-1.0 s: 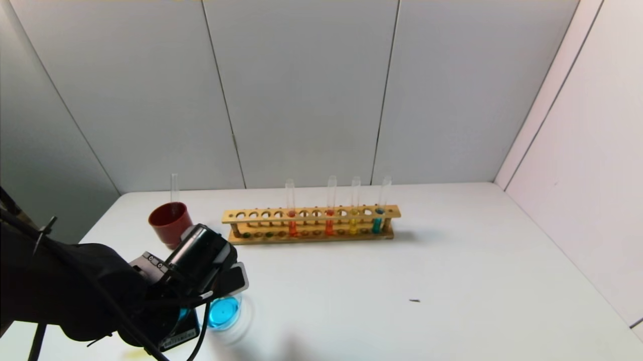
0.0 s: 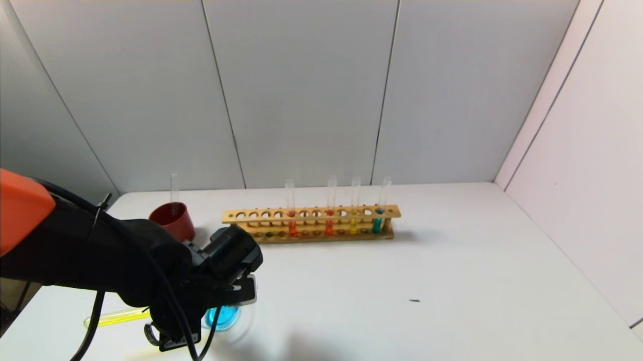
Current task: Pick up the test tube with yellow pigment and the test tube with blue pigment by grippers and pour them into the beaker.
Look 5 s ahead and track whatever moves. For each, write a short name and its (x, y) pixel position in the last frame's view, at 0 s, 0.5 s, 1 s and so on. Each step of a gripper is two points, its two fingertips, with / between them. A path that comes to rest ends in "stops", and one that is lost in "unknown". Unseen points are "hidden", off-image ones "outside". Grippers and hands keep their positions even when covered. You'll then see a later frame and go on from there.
glass test tube with yellow pigment: (144, 314) (143, 311) (142, 308) (141, 305) (145, 303) (149, 302) (151, 293) (149, 273) (148, 254) (155, 201) (158, 182)
robot's left gripper: (184, 300)/(184, 309) (180, 300)/(179, 309) (175, 299)/(174, 308) (179, 297)/(178, 306) (185, 296)/(183, 305) (188, 297)/(186, 306) (190, 295)/(189, 304) (184, 271)/(189, 278) (165, 220)/(173, 223) (156, 178)/(165, 179) (157, 158)/(164, 159)

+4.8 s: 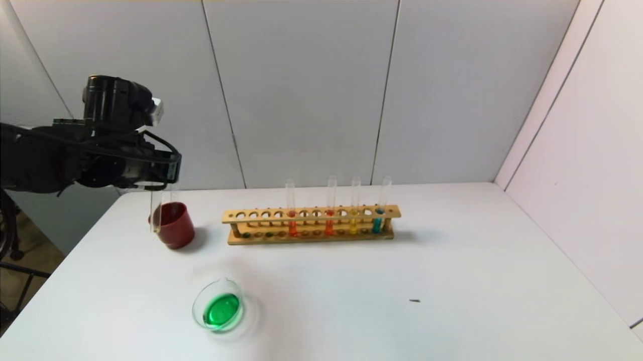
glass test tube with yellow pigment: (157, 187) (161, 175) (165, 185) (169, 201) (171, 206) stops
robot's left gripper: (157, 167)/(165, 168) (161, 152)/(169, 153) (166, 163)/(173, 164) (167, 177)/(174, 177) (157, 182)/(181, 184) (128, 167)/(180, 171) (54, 156)/(126, 158) outside/(22, 221) outside outside outside

